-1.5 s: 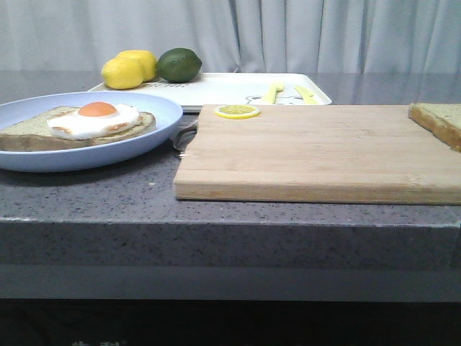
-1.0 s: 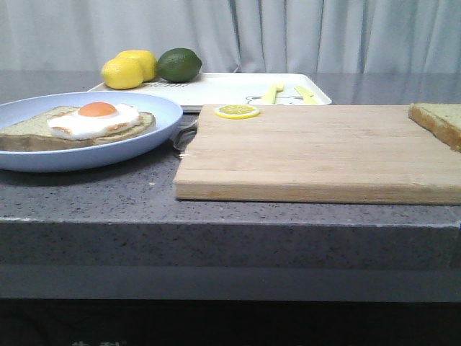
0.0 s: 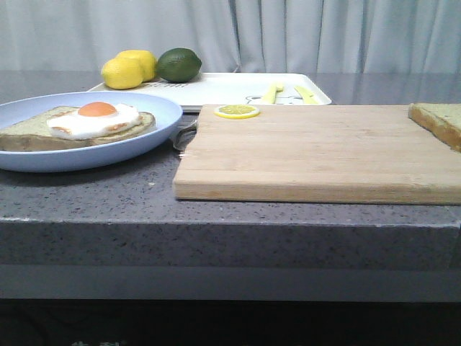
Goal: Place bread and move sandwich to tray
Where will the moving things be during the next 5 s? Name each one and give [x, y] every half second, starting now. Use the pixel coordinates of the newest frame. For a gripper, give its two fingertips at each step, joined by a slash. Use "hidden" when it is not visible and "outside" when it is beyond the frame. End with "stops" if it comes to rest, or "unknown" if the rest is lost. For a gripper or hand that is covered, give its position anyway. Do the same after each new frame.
plain bread slice: [444, 123] [444, 123] [444, 123] [444, 123] [444, 123] [444, 123] [444, 123] [444, 123] [450, 96] [414, 39] [296, 50]

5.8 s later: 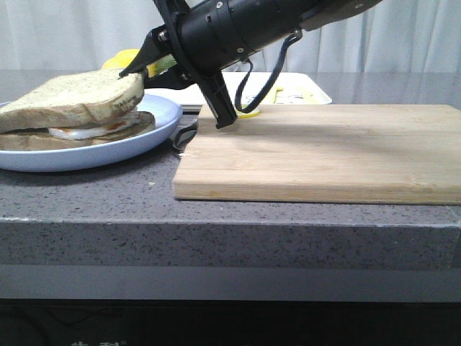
plain bread slice: [70, 100] [73, 101] [76, 102] [76, 102] [76, 102] [76, 102] [75, 101] [72, 101] [70, 100] [66, 89] [104, 22]
light blue plate: [79, 133] [79, 133] [79, 133] [79, 133] [79, 133] [79, 133] [78, 132] [76, 132] [74, 131] [67, 118] [99, 41]
bread slice with fried egg: [78, 128] [78, 128] [78, 128] [78, 128] [78, 128] [78, 128] [77, 128] [74, 128] [72, 127] [65, 120] [97, 40]
robot's right gripper: [126, 78]/[132, 88] [126, 66]/[148, 104] [240, 74]/[268, 97] outside outside outside outside outside outside outside outside

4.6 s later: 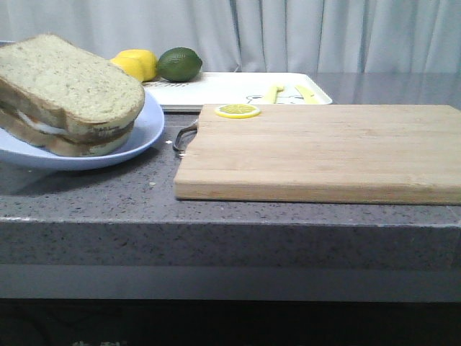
plain bread slice: [66, 85] [114, 5] [178, 14] [194, 50] [199, 63] stops
light blue plate: [65, 114] [109, 21] [175, 32] [191, 66] [196, 80] [199, 84] stops
bread slice with fried egg: [63, 118] [106, 18] [175, 34] [192, 69] [197, 80] [200, 80] stops
robot's left gripper: outside outside [131, 20]/[132, 19] [146, 70]/[148, 68] [145, 69]/[158, 56] [142, 7]/[143, 6] outside outside outside outside outside

